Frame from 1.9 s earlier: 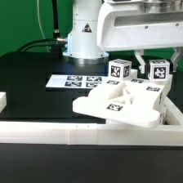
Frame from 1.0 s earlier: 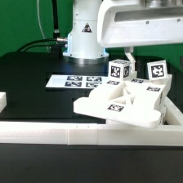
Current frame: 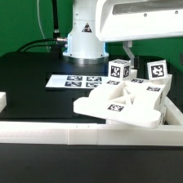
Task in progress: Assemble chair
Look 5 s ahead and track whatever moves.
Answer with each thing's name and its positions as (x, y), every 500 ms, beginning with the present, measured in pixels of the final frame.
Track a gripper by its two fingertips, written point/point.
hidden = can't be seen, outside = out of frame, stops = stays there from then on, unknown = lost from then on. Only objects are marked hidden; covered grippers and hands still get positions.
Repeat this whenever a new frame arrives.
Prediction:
white cube chair nut: (157, 71) (158, 71) (160, 71) (161, 71) (162, 71) (162, 71) (162, 71) (162, 71) (162, 71) (162, 71) (160, 71)
white chair back and seat: (127, 98) (127, 98) (128, 99) (130, 99) (131, 99) (132, 100) (132, 100) (132, 100) (132, 100) (131, 101) (130, 104)
gripper: (140, 66)/(180, 64) (145, 69)/(177, 67) (152, 68)/(169, 67) (151, 68)/(169, 68) (152, 68)/(168, 69) (154, 68)/(165, 70) (145, 68)/(176, 71) (142, 69)/(181, 70) (141, 71)/(180, 70) (148, 73)/(180, 70) (150, 74)/(164, 72)

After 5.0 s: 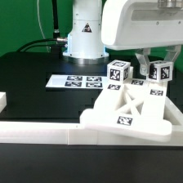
white cube chair nut: (160, 71) (159, 72) (158, 72) (160, 72) (162, 72) (164, 72) (167, 72) (167, 72) (167, 72) (166, 72) (163, 72)
white cube chair nut: (119, 71) (118, 71) (118, 71) (120, 71) (123, 71) (125, 72) (125, 72) (125, 72) (125, 72) (125, 72) (122, 71)
white chair back and seat: (130, 104) (130, 105) (126, 105) (131, 103) (135, 100) (141, 100) (141, 101) (141, 101) (141, 101) (141, 101) (138, 101)
gripper: (150, 74)/(164, 72) (149, 74)/(164, 72) (149, 74)/(166, 74) (150, 74)/(167, 74) (158, 76)/(171, 77) (163, 76)/(172, 79) (157, 73)/(181, 78) (151, 74)/outside (149, 72)/outside (147, 75)/(178, 74) (155, 75)/(170, 74)

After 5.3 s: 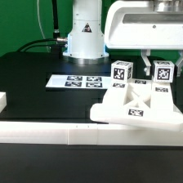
white cube chair nut: (163, 72) (165, 72) (168, 72) (172, 72) (173, 72) (174, 72) (176, 73) (175, 73) (175, 73) stops
white cube chair nut: (122, 71) (124, 72) (129, 72) (131, 73) (131, 73) (132, 73) (133, 74) (134, 74) (135, 75) (137, 75) (137, 75)
white chair back and seat: (138, 101) (140, 101) (149, 101) (155, 102) (156, 102) (158, 103) (159, 103) (161, 104) (162, 103) (164, 103) (164, 103)
gripper: (155, 74)/(171, 75) (156, 74)/(172, 76) (164, 74)/(176, 76) (164, 73)/(180, 78) (157, 72)/outside (155, 75)/outside (162, 77)/outside (166, 77)/(181, 77) (168, 77)/outside (172, 76)/outside (165, 74)/outside

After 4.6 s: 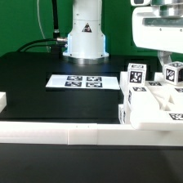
gripper: (172, 76)/outside (163, 73)/outside (163, 75)/outside (160, 77)/outside (166, 77)/outside (169, 77)/outside (169, 76)/outside (168, 76)/(181, 77) (170, 75)/(179, 78) (162, 74)/outside (160, 76)/outside

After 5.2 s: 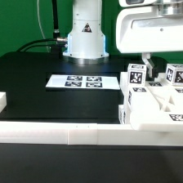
white cube chair nut: (178, 75) (180, 77) (181, 87) (179, 85) (176, 83) (172, 82) (171, 74) stops
white cube chair nut: (137, 75) (139, 77) (141, 87) (137, 85) (132, 83) (128, 81) (129, 73) stops
white chair back and seat: (164, 104) (166, 110) (165, 124) (160, 122) (155, 119) (151, 116) (152, 103) (154, 101) stops
gripper: (159, 77)/outside (159, 79)/outside (169, 78)/outside (163, 78)/(180, 77) (158, 76)/(175, 75) (158, 76)/(174, 75) (158, 78)/(173, 77) (159, 78)/(174, 77) (152, 63)/outside (149, 61)/outside (147, 60)/outside

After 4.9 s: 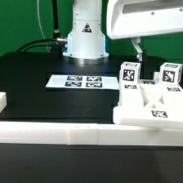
white cube chair nut: (170, 73) (170, 73) (170, 73) (170, 73) (170, 73) (171, 74) (174, 74) (176, 74) (174, 74) stops
white cube chair nut: (130, 73) (130, 73) (130, 73) (130, 73) (130, 73) (130, 73) (134, 73) (136, 74) stops
white chair back and seat: (153, 101) (153, 101) (153, 101) (153, 101) (153, 101) (153, 101) (159, 102) (163, 102) stops
gripper: (147, 60)/outside (159, 59)/outside (162, 63)/outside (160, 68)/(176, 61) (160, 74)/(177, 66) (163, 72)/(171, 68) (162, 72)/(173, 69) (166, 70)/outside (168, 69)/outside (164, 69)/outside (156, 71)/outside

